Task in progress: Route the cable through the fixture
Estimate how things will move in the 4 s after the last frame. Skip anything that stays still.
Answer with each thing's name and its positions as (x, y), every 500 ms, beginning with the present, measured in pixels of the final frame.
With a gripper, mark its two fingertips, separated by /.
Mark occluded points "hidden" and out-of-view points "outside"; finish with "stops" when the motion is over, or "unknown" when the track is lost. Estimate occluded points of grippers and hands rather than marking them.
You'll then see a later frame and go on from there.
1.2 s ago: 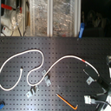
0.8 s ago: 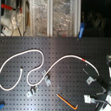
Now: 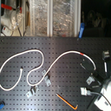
white cable with red band: (48, 70) (47, 70) (46, 69) (46, 68) (46, 68) (45, 68) (45, 67) (45, 66) (44, 66)
robot's right gripper: (97, 81)/(97, 80) (94, 78)/(94, 77) (92, 76)/(93, 75) (89, 74)/(90, 73) (90, 72)/(91, 71) (90, 74)/(91, 73) (89, 72)/(90, 71) (87, 72)/(88, 72) (87, 71)/(88, 70)

